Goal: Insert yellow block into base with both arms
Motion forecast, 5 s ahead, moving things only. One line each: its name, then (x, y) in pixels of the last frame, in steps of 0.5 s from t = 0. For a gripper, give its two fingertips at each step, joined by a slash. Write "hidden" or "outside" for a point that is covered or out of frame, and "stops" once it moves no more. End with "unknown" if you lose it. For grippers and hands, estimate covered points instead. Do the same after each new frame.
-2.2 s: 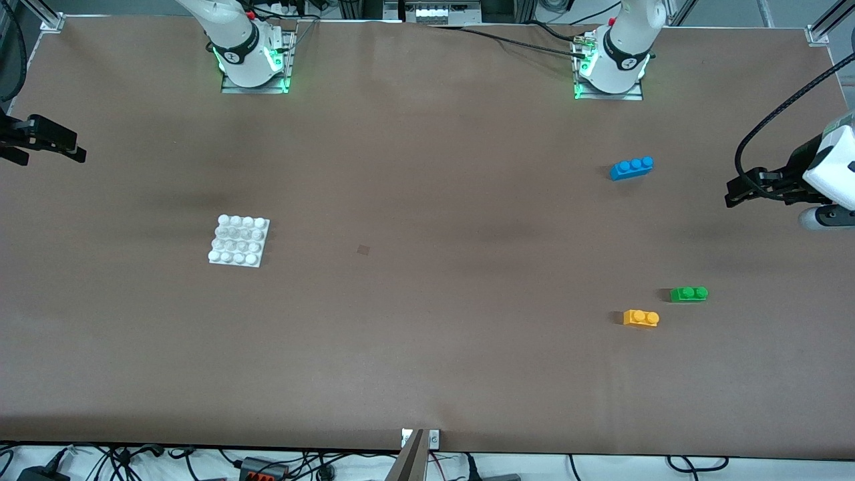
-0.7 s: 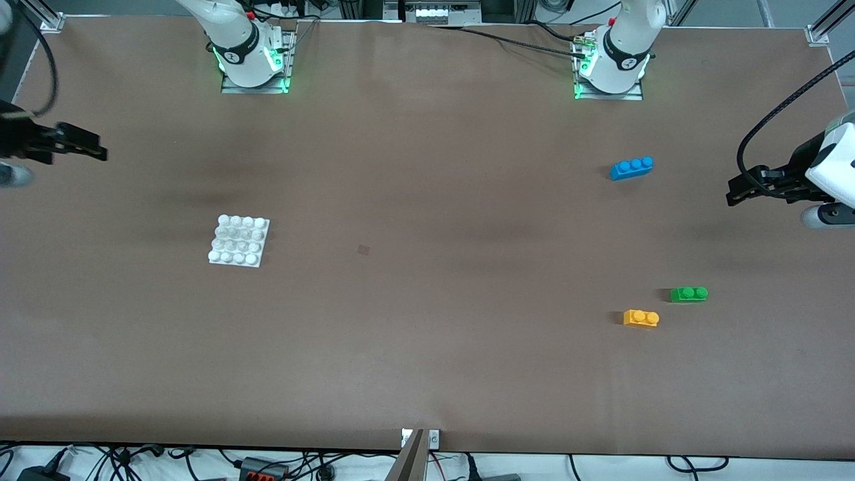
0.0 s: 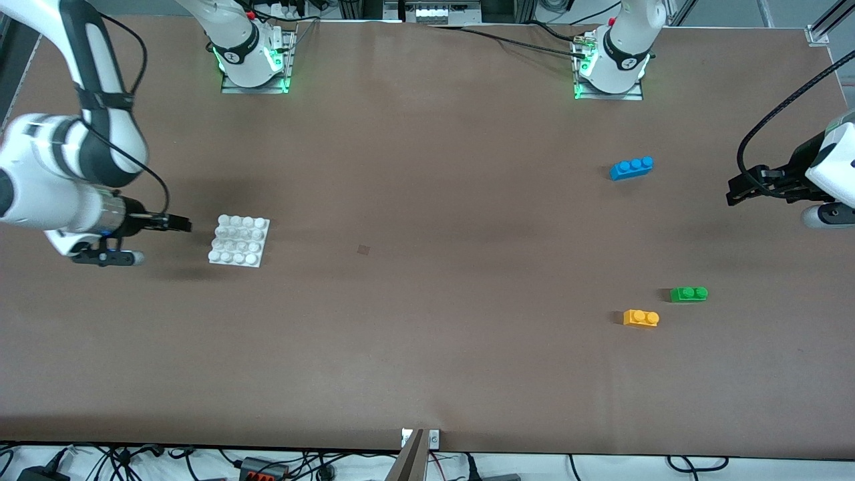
white studded base: (239, 240) (239, 240) (239, 240) (239, 240) (239, 240) (239, 240) (257, 240) (306, 241) (376, 243) (428, 242) (454, 238)
robot's left gripper: (728, 203)/(782, 200) (728, 203)/(782, 199) (728, 202)/(782, 199) (728, 202)/(783, 199) (728, 202)/(782, 199) (668, 256)/(715, 258) (644, 295)/(684, 296) (636, 302)/(676, 308) (630, 305)/(668, 308) (631, 309)/(669, 311) (629, 315)/(665, 317)
robot's right gripper: (150, 225)/(187, 227) (195, 230)/(226, 236) (216, 231)/(246, 235) (217, 235)/(242, 237) (208, 235)/(233, 237) (214, 237)/(234, 239) (227, 238)/(248, 237) (281, 243)/(302, 238) (359, 247)/(381, 244) (409, 245)/(430, 241) (431, 241)/(452, 236)

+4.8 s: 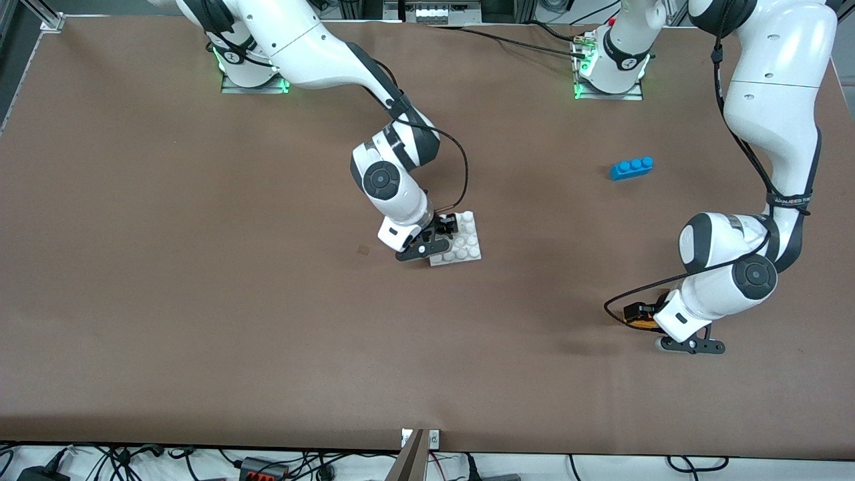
yellow block: (641, 318) (641, 318) (641, 318) (641, 318) (641, 318) (640, 318) (637, 318) (636, 317) (635, 317) (632, 315) (625, 312)
robot's right gripper: (428, 241)/(449, 236) (418, 238)/(451, 230) (310, 237)/(350, 229) (165, 198)/(215, 193) (45, 162)/(97, 154) (30, 158)/(85, 149) (33, 153)/(88, 145) stops

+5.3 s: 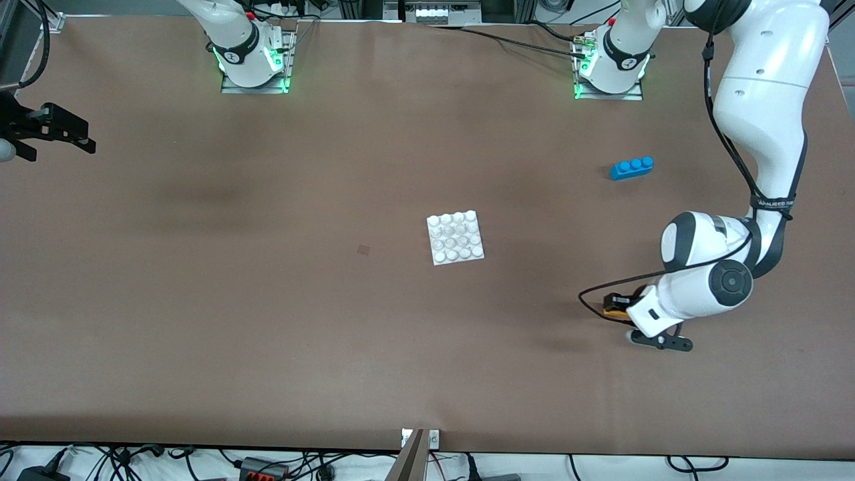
yellow block: (620, 310) (556, 287) hidden hidden hidden hidden hidden (454, 226) stops
robot's left gripper: (610, 304)/(636, 308) (542, 282)/(568, 281) (469, 247)/(494, 242) (447, 236)/(470, 229) (445, 228)/(469, 222) (443, 228)/(467, 223) (442, 229)/(470, 223) (460, 242)/(496, 233) (547, 272)/(587, 265) (647, 270)/(692, 268) (717, 221)/(769, 215)

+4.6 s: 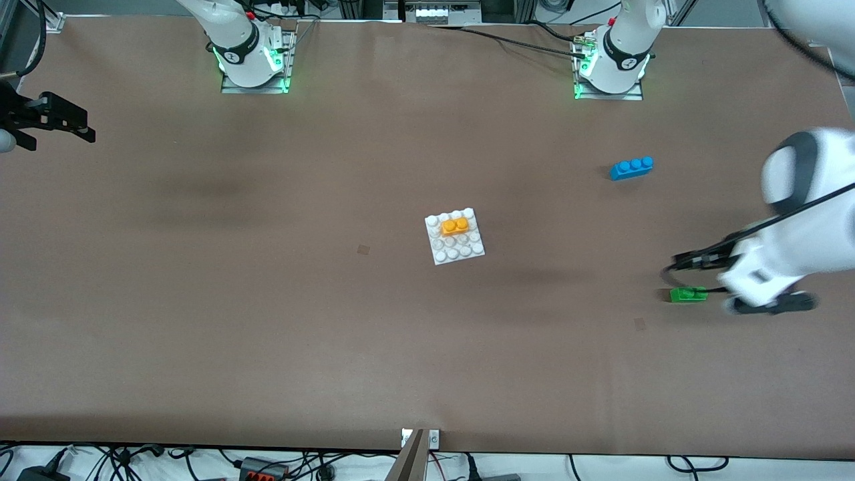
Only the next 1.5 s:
robot's left gripper: (679, 262)/(725, 259) (719, 208)/(774, 203) (711, 203)/(765, 199) (708, 200)/(763, 198)

